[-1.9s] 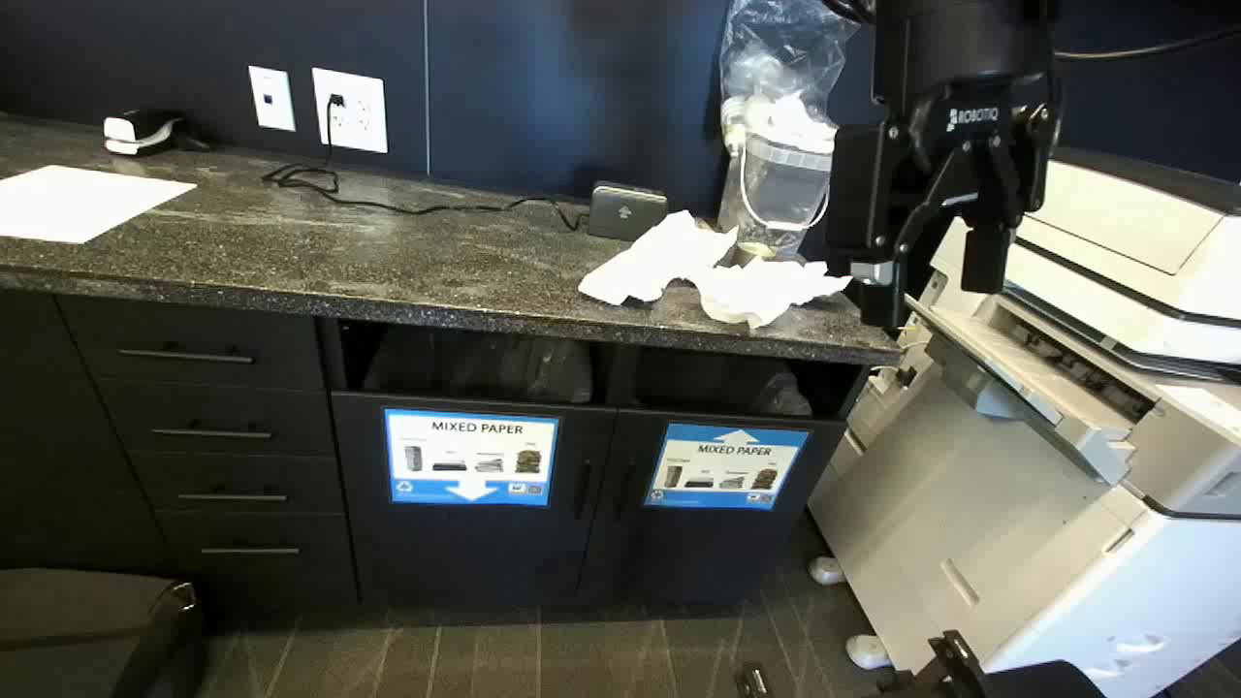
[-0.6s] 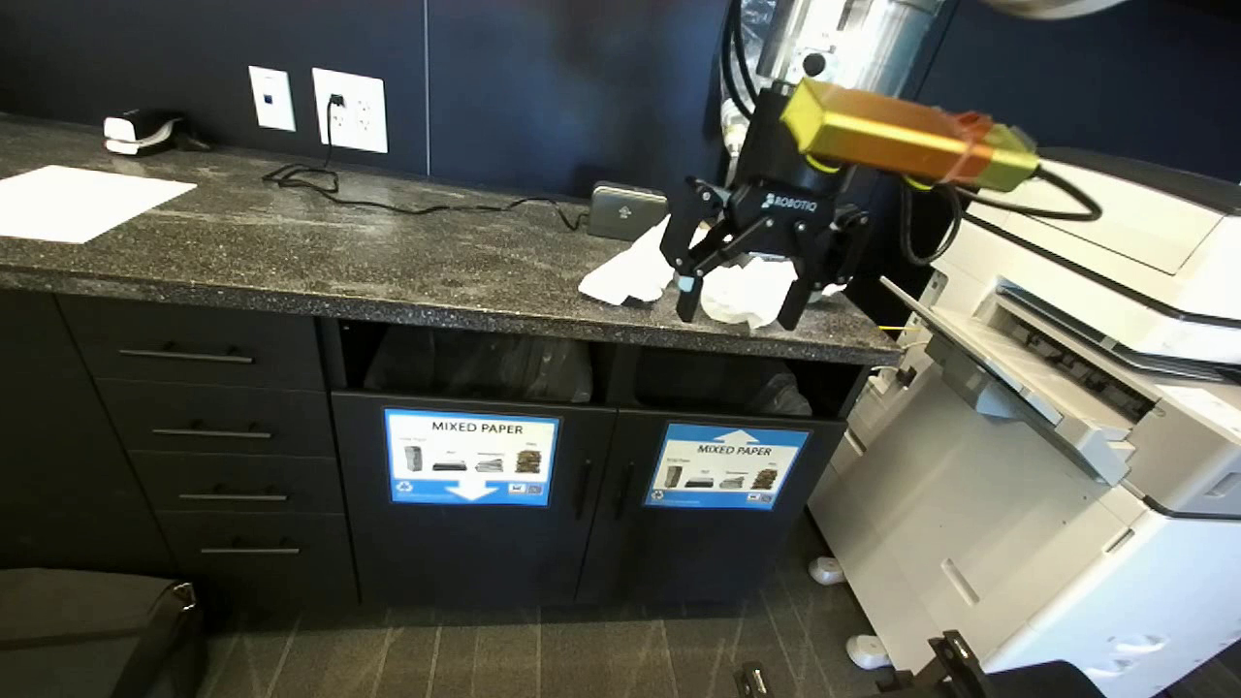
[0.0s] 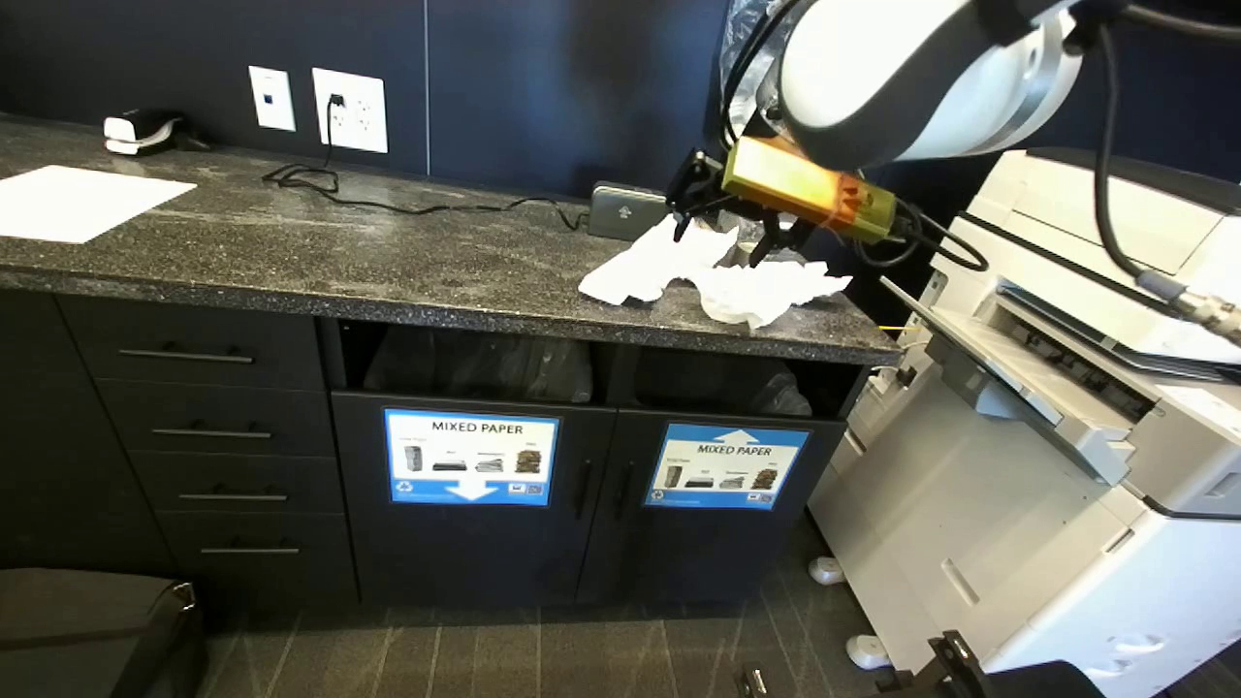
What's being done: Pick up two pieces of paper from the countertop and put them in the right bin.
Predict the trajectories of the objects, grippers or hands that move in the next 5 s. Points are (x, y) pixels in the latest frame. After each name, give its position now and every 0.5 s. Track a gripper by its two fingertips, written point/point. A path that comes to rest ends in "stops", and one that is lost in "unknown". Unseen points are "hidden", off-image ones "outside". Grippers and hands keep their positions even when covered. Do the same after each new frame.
crumpled white paper: (747, 295) (747, 295) (747, 295) (747, 295) (747, 295) (747, 295) (747, 295) (745, 295) (742, 293) (739, 291) (780, 321)
gripper: (747, 259)/(677, 237) (767, 276)/(706, 261) (733, 292)/(679, 283) (758, 276)/(705, 279) (752, 284)/(701, 291) (749, 301)/(699, 304) (748, 298)/(699, 298) (745, 304)/(698, 305) (729, 302)/(708, 302) (726, 307)/(724, 307) (777, 335)/(773, 336)

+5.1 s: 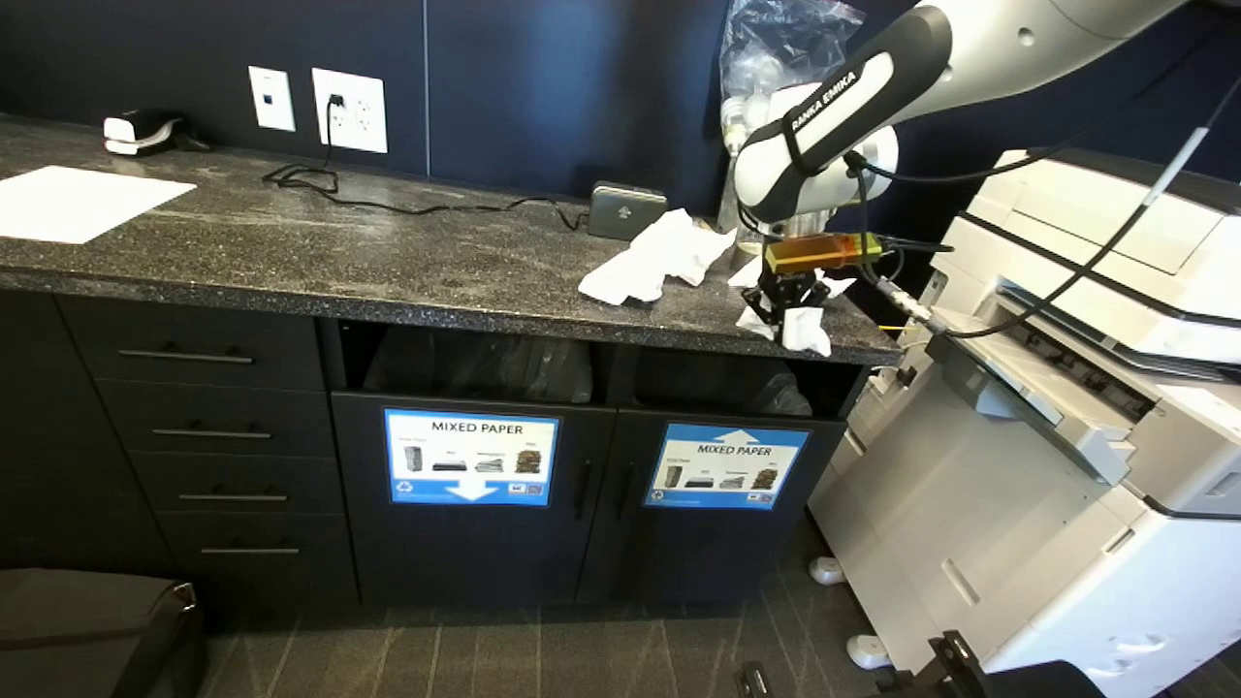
crumpled white paper: (785, 326) (823, 358) (826, 386) (799, 415) (777, 452) (727, 450) (697, 447) (694, 438) (692, 407) (690, 384) (688, 379)
gripper: (784, 341)/(781, 341) (827, 378)/(823, 378) (820, 404)/(816, 404) (788, 435)/(783, 434) (765, 479)/(761, 479) (712, 486)/(707, 486) (682, 468)/(679, 468) (686, 480)/(683, 481) (673, 430)/(670, 430) (671, 397)/(668, 396) (673, 376)/(670, 375)

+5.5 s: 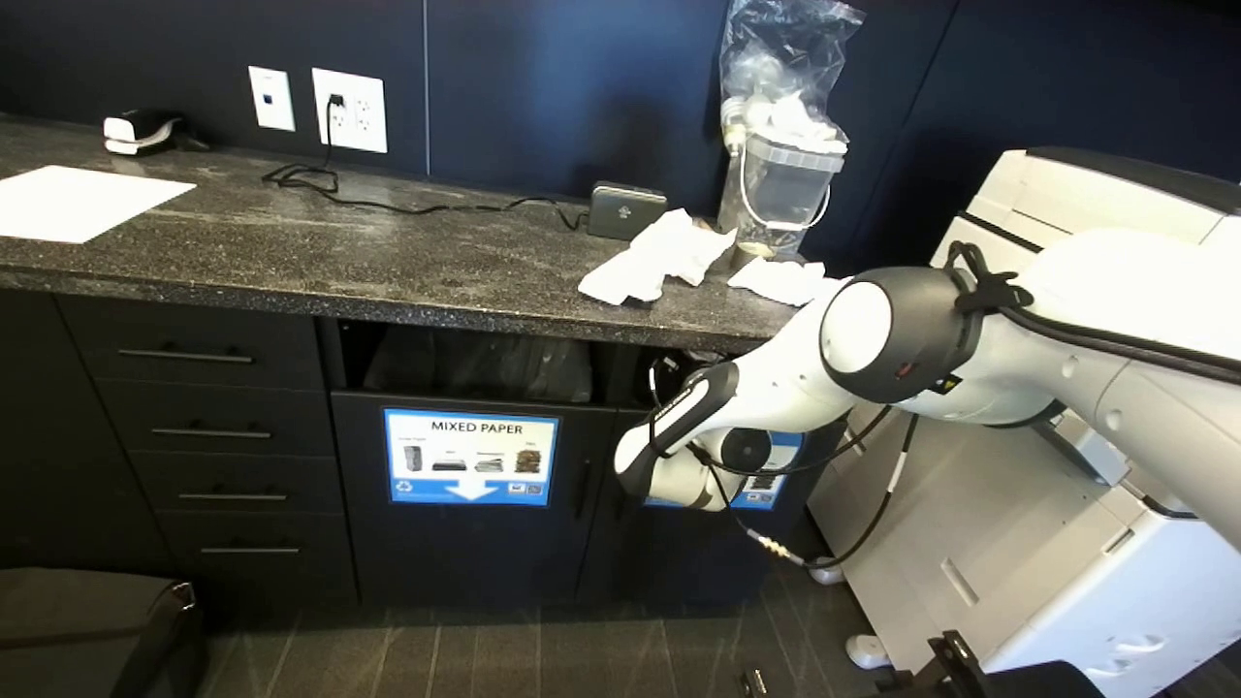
gripper: (678, 353)/(675, 352) (678, 348)/(675, 347) (686, 363)/(665, 354) (697, 382)/(656, 366) (681, 396)/(640, 380) (689, 382)/(649, 363) (693, 374)/(653, 353) (703, 398)/(659, 385) (706, 398)/(662, 388) (700, 387)/(656, 378) (694, 376)/(648, 369)

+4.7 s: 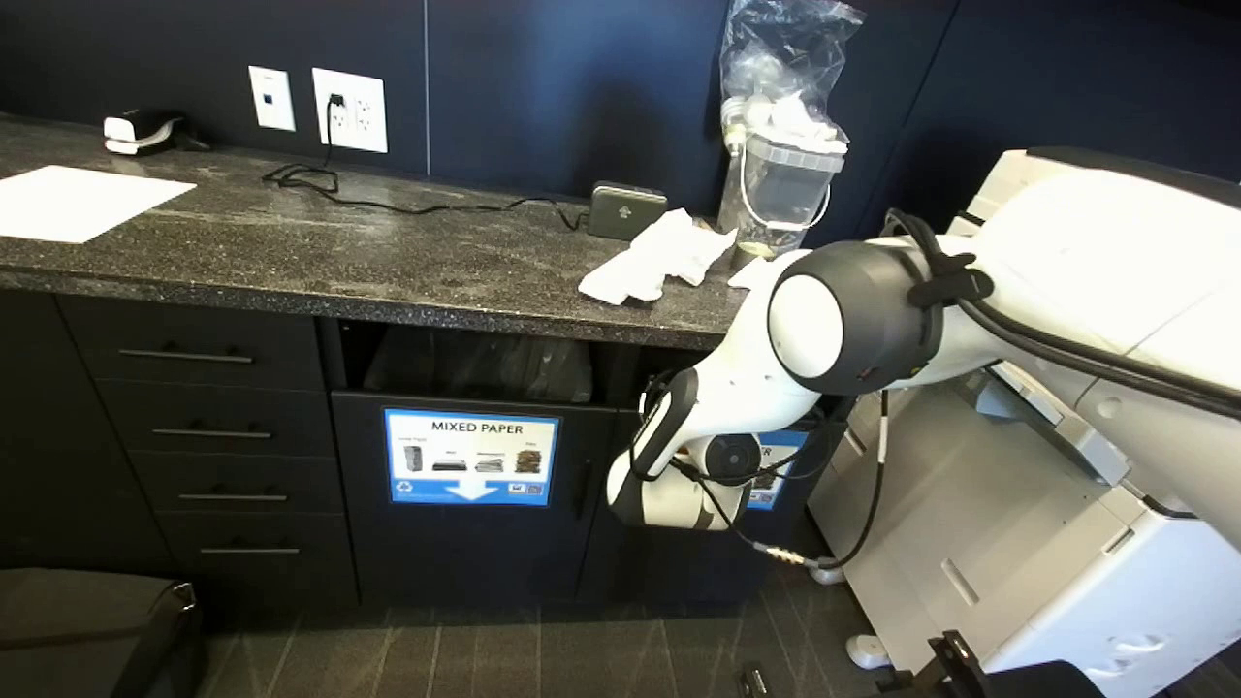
gripper: (695, 376)/(650, 368) (695, 384)/(646, 381) (710, 355)/(656, 354) (695, 305)/(638, 303) (657, 308)/(601, 300) (630, 272)/(574, 264) (657, 238)/(600, 239) (640, 237)/(585, 245) (660, 248)/(610, 259) (665, 271)/(615, 281) (673, 288)/(621, 292)

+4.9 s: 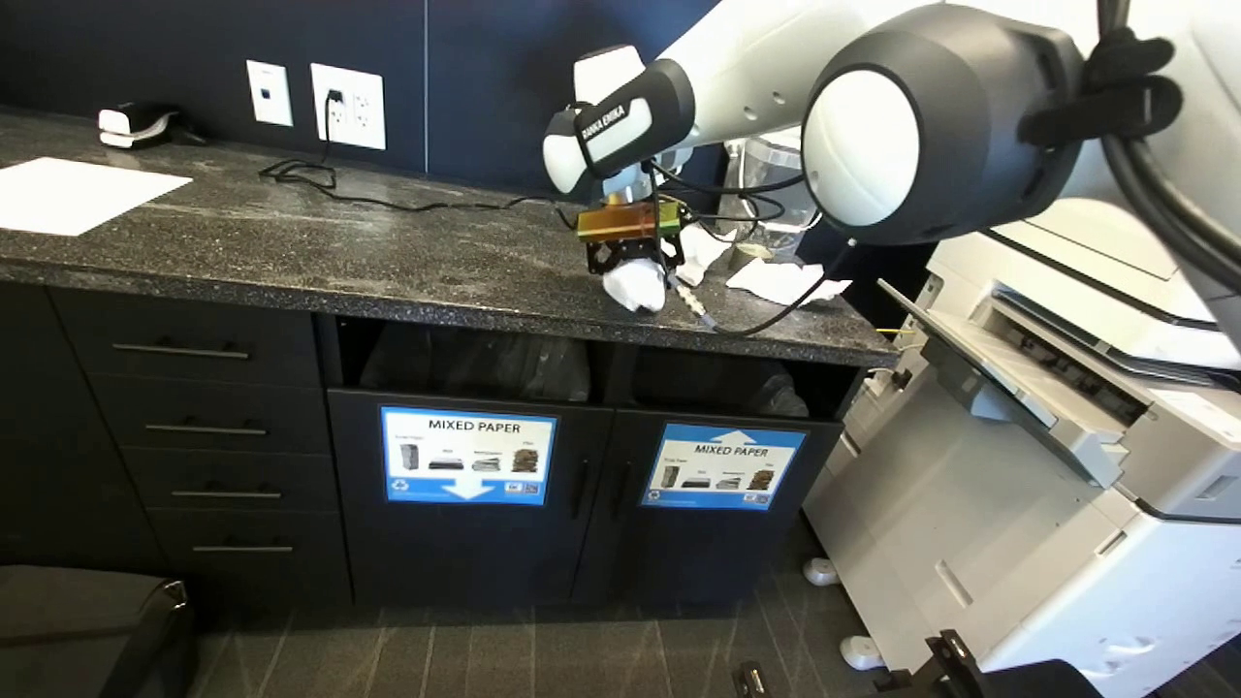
crumpled white paper: (634, 283) (634, 286) (634, 289) (656, 289) (700, 283) (750, 280) (806, 303) (835, 369) (806, 434) (733, 458) (695, 456)
gripper: (671, 284)/(620, 289) (675, 293)/(623, 294) (668, 298)/(634, 298) (674, 303)/(669, 303) (710, 306)/(706, 306) (754, 296)/(750, 297) (804, 328)/(800, 328) (822, 386)/(817, 385) (793, 462)/(788, 461) (733, 445)/(728, 444) (684, 427)/(681, 426)

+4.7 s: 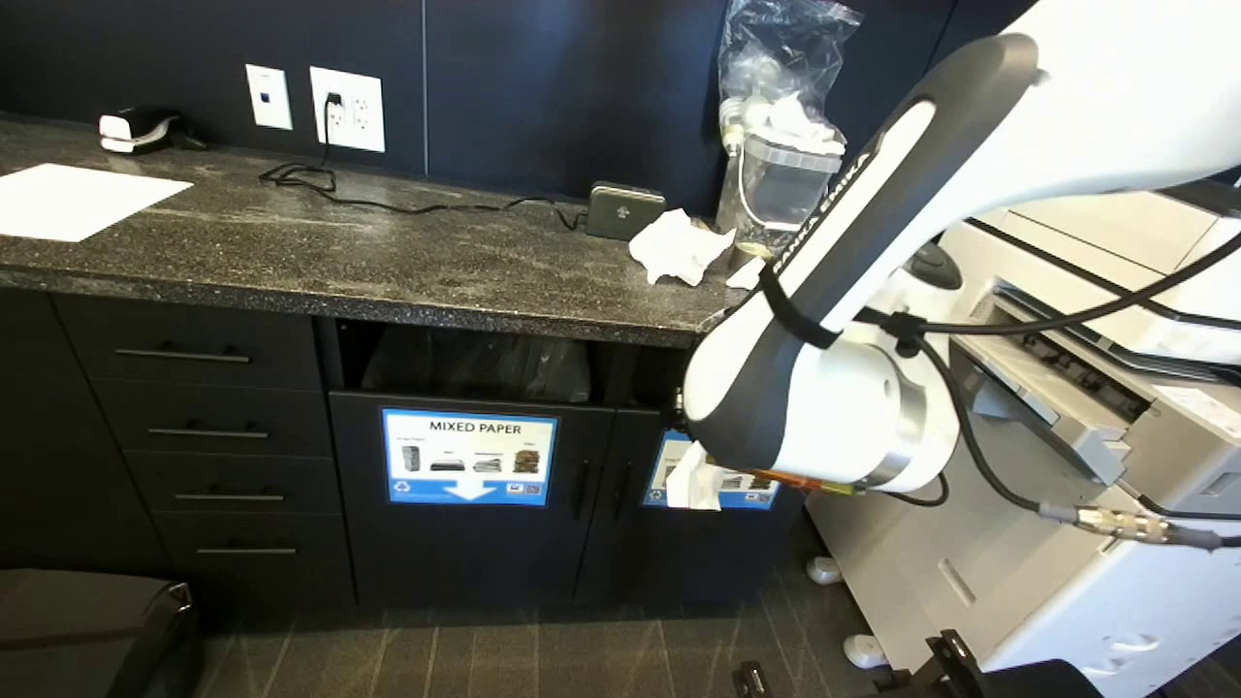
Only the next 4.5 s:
crumpled white paper: (696, 465) (694, 447) (678, 452) (661, 457) (652, 446) (655, 422) (657, 406) (665, 402) hidden hidden
gripper: (693, 441)/(689, 440) (692, 421)/(689, 420) (693, 427)/(690, 426) (676, 427)/(674, 426) (676, 419)/(674, 418) (684, 380)/(683, 379) (688, 369)/(687, 367) (699, 375)/(698, 373) stops

